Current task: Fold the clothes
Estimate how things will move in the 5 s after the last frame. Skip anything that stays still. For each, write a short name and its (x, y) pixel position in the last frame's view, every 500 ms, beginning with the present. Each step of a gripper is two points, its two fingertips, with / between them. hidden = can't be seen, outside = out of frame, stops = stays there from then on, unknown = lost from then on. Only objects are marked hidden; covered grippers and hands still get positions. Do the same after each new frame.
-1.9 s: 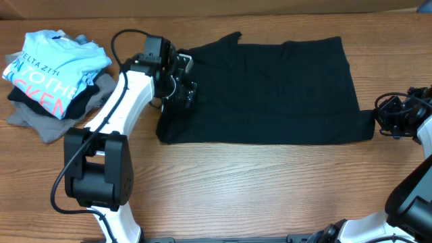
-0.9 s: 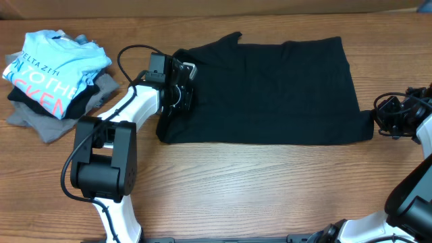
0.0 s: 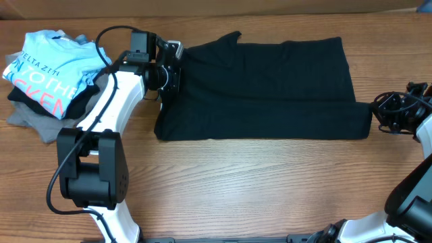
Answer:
black t-shirt: (263, 91) (261, 90) (261, 90) (261, 90) (261, 90) (261, 90) (261, 90) (261, 90) (261, 91) (256, 93) (250, 103)
robot's left gripper: (184, 80)/(184, 80) (183, 81)/(184, 81) (182, 82)/(182, 82) (174, 80)/(190, 82) (170, 106)/(184, 106) (155, 123)/(175, 123) (144, 136)/(158, 134) (157, 137)/(167, 136) (162, 137)/(163, 137) (159, 138)/(160, 138) (147, 149)/(147, 149)
robot's right gripper: (370, 106)/(370, 106) (365, 94)/(365, 95) (364, 92)/(364, 93) (357, 84)/(374, 102) (357, 90)/(371, 110) (350, 109)/(363, 130) (345, 123)/(356, 140) (345, 122)/(356, 140) (345, 124)/(355, 140) (347, 127)/(349, 130) (340, 150)/(340, 150)

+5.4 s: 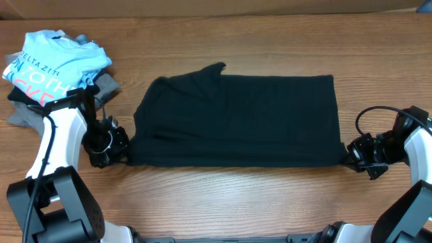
black t-shirt: (240, 122) (238, 133) stops
robot's left gripper: (129, 162)/(130, 161) (113, 173)/(132, 163) (128, 123)/(150, 117) (195, 94)/(209, 100) (198, 95)/(211, 100) (200, 102)/(211, 106) (203, 99)/(212, 104) (206, 100)/(214, 105) (207, 99)/(213, 102) (203, 102)/(203, 102) (193, 79)/(193, 79)
robot's right gripper: (341, 164)/(341, 164) (343, 159)/(354, 175) (344, 121)/(352, 134) (338, 99)/(347, 110) (338, 100)/(348, 112) (339, 101)/(349, 113) (340, 102)/(351, 114) (341, 102)/(351, 114) (341, 102)/(351, 114) (342, 100)/(352, 112) (346, 71)/(357, 80)

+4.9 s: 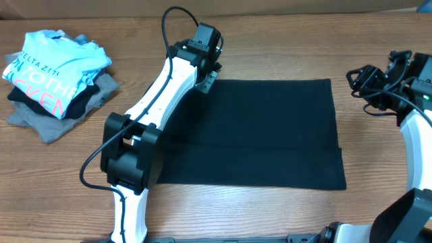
black t-shirt: (238, 133) (238, 133) (238, 133) (238, 133) (238, 133) (238, 133) (238, 132) (237, 138) (235, 144) (236, 149) (238, 151)
robot's left gripper: (195, 80)/(195, 80) (182, 72)/(182, 72) (176, 70)/(176, 70) (175, 68)/(175, 68) (174, 71)/(174, 71) (173, 71)/(173, 71) (163, 74)/(163, 74) (156, 97)/(157, 97) (159, 103)/(159, 103) (158, 126)/(158, 126) (160, 134)/(162, 134)
robot's right gripper: (346, 74)/(357, 82) (338, 73)/(348, 81) (324, 78)/(336, 86) (323, 80)/(331, 84) (321, 80)/(326, 83) (326, 84)/(326, 84) (335, 80)/(335, 80) (331, 106)/(331, 106) (337, 130)/(337, 130) (340, 139)/(340, 139) (344, 144)/(344, 144)

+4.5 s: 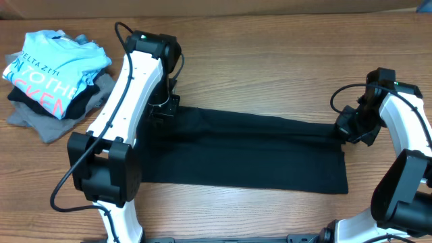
robot's left gripper: (158, 126)/(158, 126) (160, 134)/(162, 134) (161, 143)/(163, 143) (163, 143)/(164, 143) (158, 157)/(167, 158) (157, 132)/(169, 133) (182, 120)/(184, 121) (194, 144)/(194, 144) (198, 159)/(198, 159) (193, 148)/(193, 148) (200, 164)/(200, 164)
robot's right gripper: (340, 139)/(340, 139) (344, 144)/(344, 144) (337, 141)/(358, 153) (335, 135)/(353, 147) (334, 134)/(353, 145) (322, 122)/(336, 132) (324, 105)/(337, 113) (326, 104)/(339, 112) stops

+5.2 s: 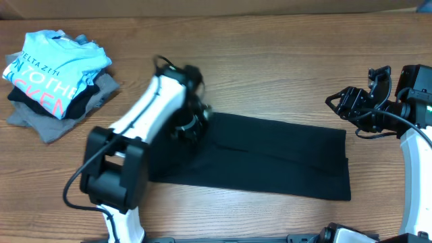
black t-shirt: (238, 152) (238, 152) (230, 152) (223, 151) (215, 151) (214, 150) (213, 149) (213, 149) (212, 149) (220, 149) (237, 146)
robot's left gripper: (192, 146)/(193, 146) (170, 135)/(170, 135) (141, 144)/(141, 144) (138, 145)/(138, 145) (139, 135)/(139, 135) (132, 119)/(134, 119) (134, 120)/(141, 119) (113, 107)/(147, 105) stops
robot's right gripper: (326, 102)/(340, 111) (327, 102)/(343, 112) (330, 109)/(345, 123) (315, 128)/(323, 134) (308, 130)/(315, 136) (314, 112)/(315, 113) (323, 104)/(333, 114) (321, 129)/(336, 144) (306, 140)/(319, 152) (302, 153)/(303, 154) (339, 131)/(340, 131)

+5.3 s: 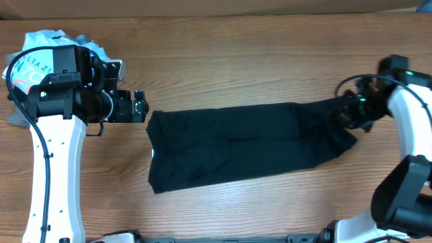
black t-shirt: (244, 143) (224, 144) (221, 145) stops
robot's left gripper: (112, 109)/(147, 108) (112, 109)/(147, 108) (112, 109)/(147, 108) (112, 110)/(147, 108) (112, 110)/(147, 109) (112, 110)/(147, 109) (117, 115)/(151, 113) (125, 137)/(156, 130) (128, 142)/(158, 133) stops
robot's right gripper: (327, 120)/(328, 121) (277, 124)/(279, 124) (256, 129)/(258, 129) (246, 133)/(248, 133) (230, 137)/(244, 139) (251, 130)/(252, 131) (218, 152)/(220, 153) (245, 134)/(250, 136) (280, 164)/(282, 165) (280, 138)/(283, 139) (276, 116)/(279, 118)

